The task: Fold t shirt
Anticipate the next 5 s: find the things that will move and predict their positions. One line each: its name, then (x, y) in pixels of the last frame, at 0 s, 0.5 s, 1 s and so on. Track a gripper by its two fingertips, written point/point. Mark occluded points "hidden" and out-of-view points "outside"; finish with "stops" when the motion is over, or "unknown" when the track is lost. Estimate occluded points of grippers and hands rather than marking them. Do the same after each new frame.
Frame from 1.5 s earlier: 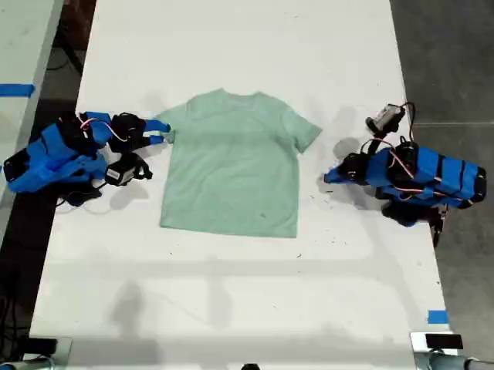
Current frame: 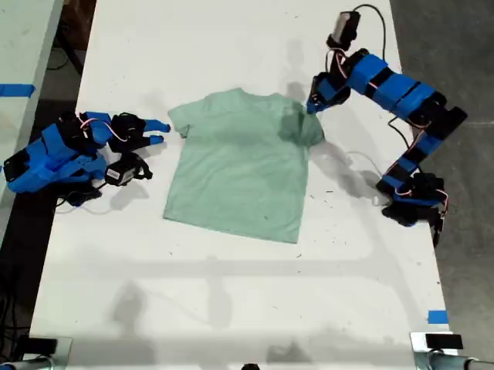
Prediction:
robot's left gripper: (167, 139)/(170, 134) (167, 139)/(170, 134) (167, 139)/(170, 134) (167, 139)/(170, 134) (167, 139)/(170, 134) (167, 139)/(170, 134) (176, 148)/(177, 145) (178, 161)/(178, 161) stops
robot's right gripper: (310, 105)/(312, 106) (280, 139)/(290, 139) (331, 154)/(332, 154) (332, 175)/(333, 175) (332, 178)/(335, 180) stops

